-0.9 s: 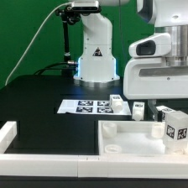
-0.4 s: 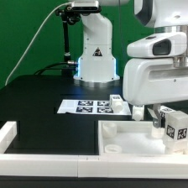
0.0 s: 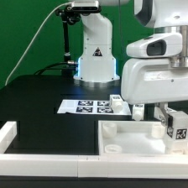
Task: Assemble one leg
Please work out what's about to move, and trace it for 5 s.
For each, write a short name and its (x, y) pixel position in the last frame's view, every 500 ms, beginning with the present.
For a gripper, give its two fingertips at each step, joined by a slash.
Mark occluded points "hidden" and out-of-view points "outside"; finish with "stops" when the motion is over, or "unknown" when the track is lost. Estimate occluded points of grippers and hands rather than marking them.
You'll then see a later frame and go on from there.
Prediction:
gripper: (169, 125)/(186, 123) (168, 123)/(185, 125) (170, 120)/(180, 124) (167, 122)/outside (164, 124)/outside (169, 124)/outside (174, 123)/outside (179, 124)/(186, 129) (167, 123)/outside (162, 125)/outside (162, 126)/outside

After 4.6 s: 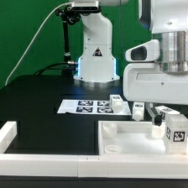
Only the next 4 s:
gripper: (161, 125)/outside (166, 126)/outside (173, 124)/(186, 128) (180, 126)/(183, 131) (179, 125)/(183, 133) (169, 123)/outside (162, 126)/outside (170, 127)/outside (178, 126)/(186, 131)

